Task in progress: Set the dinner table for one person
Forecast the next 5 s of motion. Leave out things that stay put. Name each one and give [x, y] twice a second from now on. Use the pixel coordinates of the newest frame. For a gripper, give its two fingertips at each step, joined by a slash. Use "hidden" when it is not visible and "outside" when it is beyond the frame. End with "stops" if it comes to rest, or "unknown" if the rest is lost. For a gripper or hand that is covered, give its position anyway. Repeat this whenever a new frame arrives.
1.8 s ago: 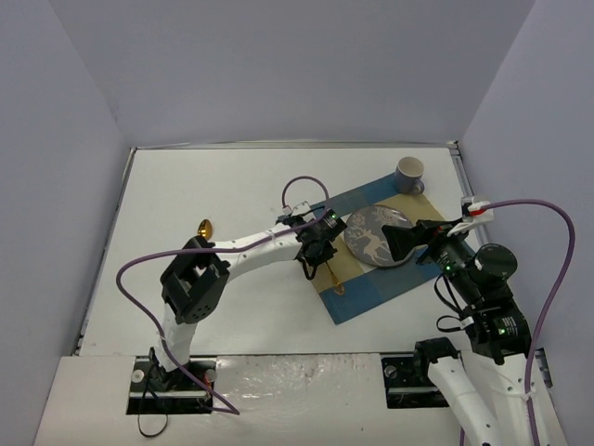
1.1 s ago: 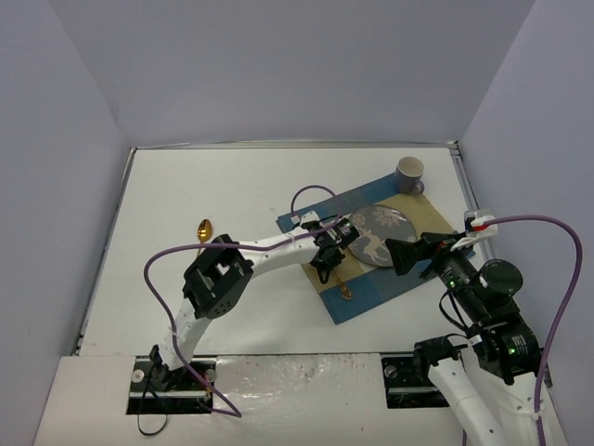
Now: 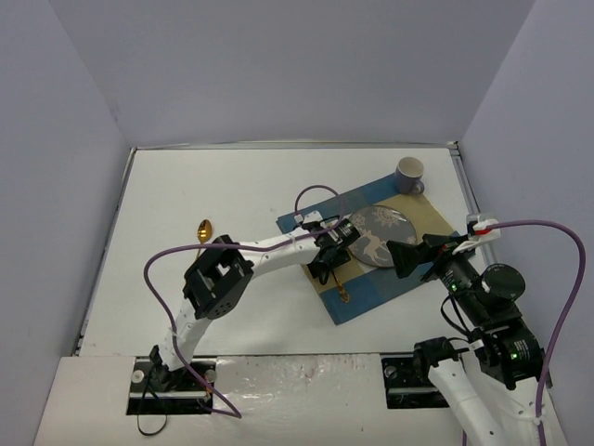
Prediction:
gold spoon: [199, 250] [199, 250] [199, 250] [199, 250] [199, 250] [199, 250] [199, 250] [201, 250] [212, 251] [258, 234] [281, 237]
robot's left gripper: [321, 270]/[337, 262] [277, 242]/[304, 236] [197, 218]/[222, 218] [191, 226]/[205, 224] [194, 230]/[206, 228] [188, 245]/[202, 243] [196, 256]/[209, 255] [197, 255]/[203, 255] [211, 255]/[213, 255] [258, 239]/[260, 239] [282, 243]/[284, 243]
robot's right gripper: [389, 240]/[423, 234] [386, 239]/[420, 233] [376, 238]/[408, 231] [370, 240]/[401, 230] [369, 240]/[400, 229] [367, 240]/[398, 229] [367, 241]/[397, 230] [366, 242]/[396, 231] [361, 236]/[388, 228] [321, 230]/[343, 230] [291, 220]/[307, 219]

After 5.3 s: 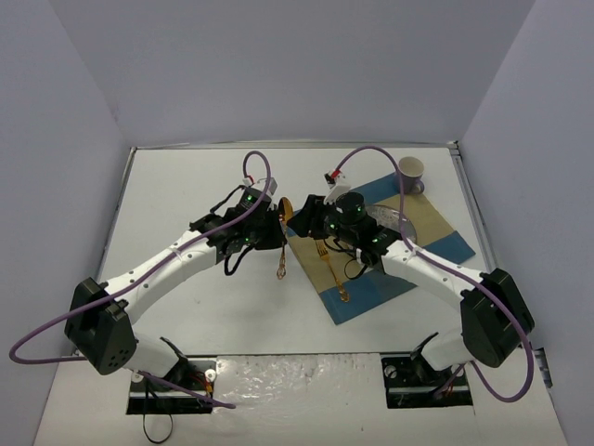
gold spoon: [283, 236] [285, 235] [288, 237] [290, 239] [316, 228] [370, 220] [418, 223] [434, 226] stops
robot's left gripper: [283, 241]/[285, 241] [285, 241]/[287, 241] [287, 242]/[289, 242] [291, 244]/[293, 244] [283, 242]/[298, 243] [233, 223]/[266, 223] [188, 226]/[224, 228] [186, 229]/[223, 233] stops
robot's right gripper: [289, 222]/[300, 222] [286, 224]/[291, 223] [291, 220]/[296, 220] [294, 218]/[298, 218] [308, 212]/[310, 212] [375, 197]/[377, 197] [421, 200]/[422, 200] [426, 213]/[427, 213] stops

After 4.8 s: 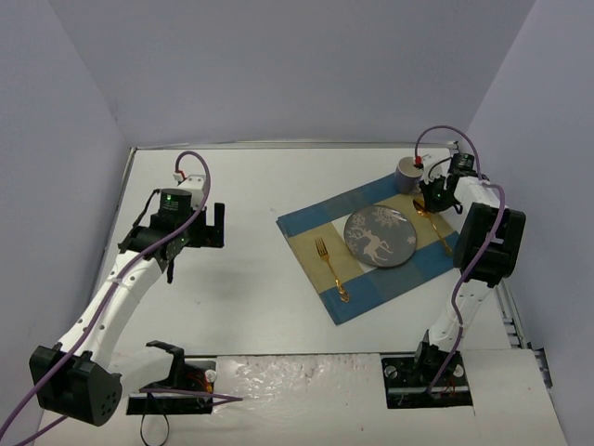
robot's right gripper: [427, 209]/[428, 208] [426, 209]/[427, 208] [425, 210]/[434, 205] [430, 208]/[453, 200] [431, 226]/[457, 223] [438, 227]/[464, 225] [436, 228]/[463, 227] [437, 230]/[463, 228] [439, 230]/[465, 228] [408, 190]/[437, 189] [312, 235]/[335, 225]

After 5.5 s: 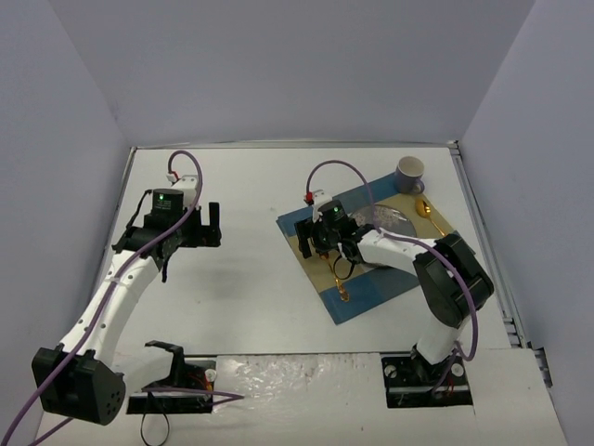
robot's left gripper: [184, 234]/[219, 235] [184, 234]/[219, 235] [184, 234]/[219, 235] [183, 234]/[219, 235] [183, 234]/[218, 235] [181, 233]/[217, 234] [148, 223]/[190, 222] [132, 247]/[175, 242] [138, 244]/[179, 239] [140, 242]/[181, 236] [143, 242]/[183, 237]
robot's right gripper: [301, 248]/[324, 238] [303, 253]/[326, 244] [301, 256]/[324, 247] [300, 258]/[322, 248] [298, 258]/[321, 248] [323, 215]/[352, 204] [424, 211]/[467, 214] [457, 237]/[503, 246] [459, 243]/[502, 256] stops

